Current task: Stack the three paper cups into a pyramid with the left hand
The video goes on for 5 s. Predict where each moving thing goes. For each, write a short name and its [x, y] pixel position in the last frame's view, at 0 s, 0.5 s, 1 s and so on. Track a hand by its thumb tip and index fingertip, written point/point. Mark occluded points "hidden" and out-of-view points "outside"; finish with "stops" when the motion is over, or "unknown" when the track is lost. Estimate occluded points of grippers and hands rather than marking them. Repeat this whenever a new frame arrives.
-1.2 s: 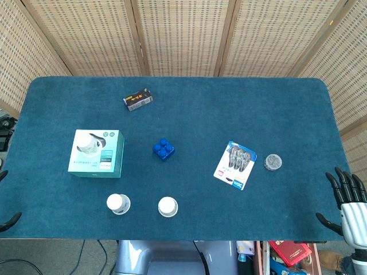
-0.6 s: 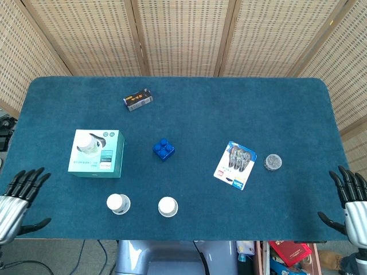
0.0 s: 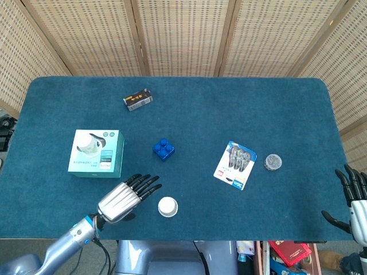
white paper cup: [168, 207] [168, 207] [168, 207] [162, 205] [149, 203] [139, 205] stops
left robot hand: [135, 215]/[162, 185] [153, 214]/[177, 192] [157, 214]/[177, 196] [152, 212]/[171, 194] [139, 209]/[157, 190] [130, 211]/[146, 192] [127, 212]/[145, 190] [125, 211]/[150, 180] [122, 195]/[142, 158] [101, 163]/[110, 121] [88, 153]/[93, 117]
right robot hand: [322, 211]/[335, 170] [325, 210]/[340, 168] [327, 210]/[344, 168] [326, 210]/[343, 168] [326, 210]/[342, 168] [326, 211]/[342, 168] [325, 211]/[341, 169] [325, 211]/[341, 169] [324, 211]/[340, 169] [324, 211]/[339, 169] [323, 210]/[337, 168]

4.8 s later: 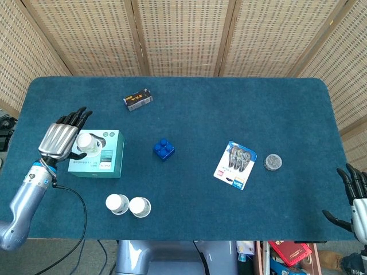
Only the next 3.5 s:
white paper cup: [88, 144] [89, 143] [91, 142] [113, 171] [123, 195] [124, 201] stops
left robot hand: [87, 154]/[92, 112] [89, 152]/[94, 124] [92, 150]/[93, 128] [110, 179]/[117, 158] [119, 204]/[130, 183] [121, 210]/[134, 189] [119, 211]/[134, 187] [113, 208]/[132, 174]

